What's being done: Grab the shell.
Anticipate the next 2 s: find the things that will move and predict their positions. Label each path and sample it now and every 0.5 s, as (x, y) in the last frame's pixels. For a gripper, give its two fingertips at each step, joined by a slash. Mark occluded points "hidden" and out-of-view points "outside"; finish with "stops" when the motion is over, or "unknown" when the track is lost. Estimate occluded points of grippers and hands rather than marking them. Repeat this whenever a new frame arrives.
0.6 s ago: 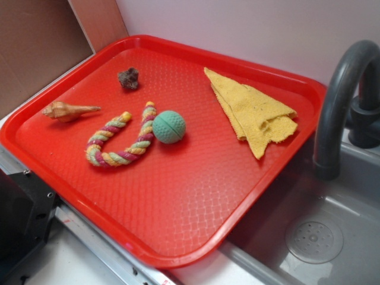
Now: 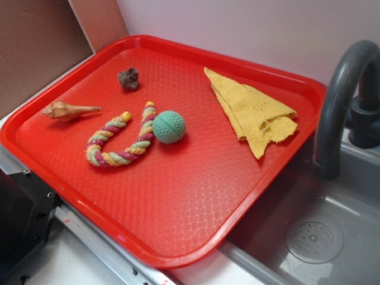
robot's right gripper: outside outside (26, 62)/(28, 87) (66, 91)/(68, 114) (79, 105)/(80, 128)

